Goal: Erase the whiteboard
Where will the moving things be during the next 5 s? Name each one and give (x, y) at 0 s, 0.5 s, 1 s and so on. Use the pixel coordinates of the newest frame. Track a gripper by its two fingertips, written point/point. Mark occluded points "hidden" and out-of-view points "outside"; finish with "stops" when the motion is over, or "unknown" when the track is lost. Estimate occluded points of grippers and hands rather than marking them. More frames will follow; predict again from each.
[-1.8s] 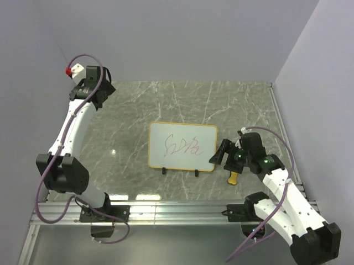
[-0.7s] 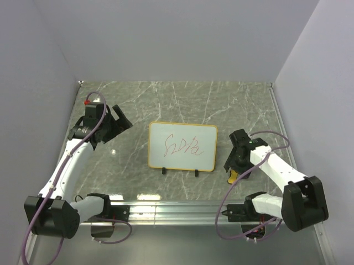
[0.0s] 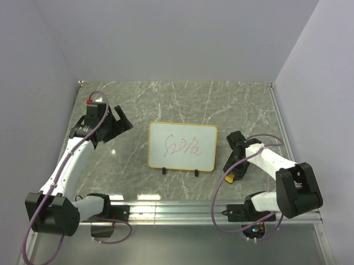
yellow bone-shaped eraser: (232, 175) (233, 174) (233, 173) (232, 173) (229, 160) (228, 150) (228, 146) (214, 138) (175, 134) (174, 139) (186, 148)
robot's left gripper: (116, 135)/(132, 125) (117, 134)/(133, 125) (119, 134)/(135, 125) (124, 136)/(140, 127) (133, 131)/(148, 124) (148, 124)/(161, 121) (157, 125)/(164, 124) (158, 132)/(160, 132) (162, 138)/(163, 138) stops
robot's right gripper: (227, 175)/(235, 179) (229, 175)/(235, 178) (228, 172)/(236, 176) (229, 172)/(235, 174) (229, 168)/(233, 170) (226, 144)/(230, 146) (228, 143)/(232, 145) (213, 136)/(217, 138) (171, 133)/(175, 133) (170, 137)/(174, 137) (180, 141)/(184, 143)

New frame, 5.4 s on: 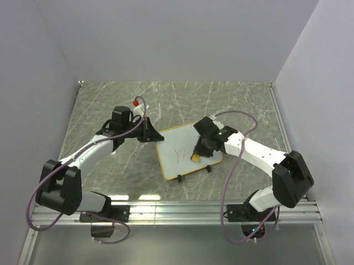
yellow bone-shaped eraser: (197, 155) (196, 160) (183, 158) (172, 148) (175, 143) (195, 144) (205, 142) (203, 140) (208, 146) (209, 135) (212, 149)
robot's right gripper: (197, 154)/(200, 155) (195, 159)/(199, 159) (181, 155)/(185, 155) (164, 141)/(168, 142) (181, 139)/(184, 141) (198, 148)/(201, 150) (203, 120)/(205, 122) (203, 138)/(205, 140) (209, 153)/(211, 155) (208, 122)/(210, 124) (214, 155)/(216, 158)

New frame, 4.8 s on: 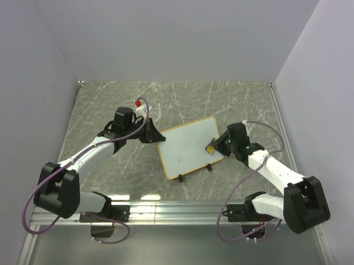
yellow bone-shaped eraser: (212, 146) (213, 153) (205, 128) (189, 146) (174, 163) (180, 165) (199, 137) (202, 133) (216, 140) (234, 146) (239, 154)
robot's left gripper: (163, 139)/(164, 139) (163, 139)/(164, 139) (163, 139)/(164, 139) (163, 140)/(164, 140) (162, 140)/(164, 140) (163, 141)/(165, 141) (163, 141)/(165, 141) (163, 141)/(165, 141) (162, 142)/(164, 142) (153, 136)/(160, 136) (144, 126)/(159, 126)
robot's right gripper: (212, 144)/(214, 147) (213, 153)/(216, 155) (204, 125)/(206, 128) (188, 144)/(191, 146) (173, 162)/(176, 164) (182, 163)/(185, 164) (199, 132)/(201, 134) (200, 131)/(203, 134) (213, 145)/(215, 147) (239, 150)/(241, 152) (236, 152)/(246, 163)

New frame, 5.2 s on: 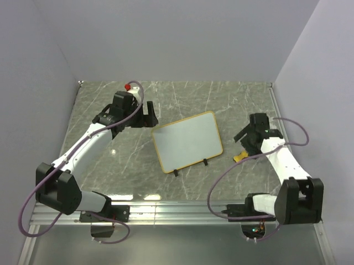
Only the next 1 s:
robot's right gripper: (237, 142)/(248, 153) (205, 124)/(219, 130) (212, 144)/(225, 148)

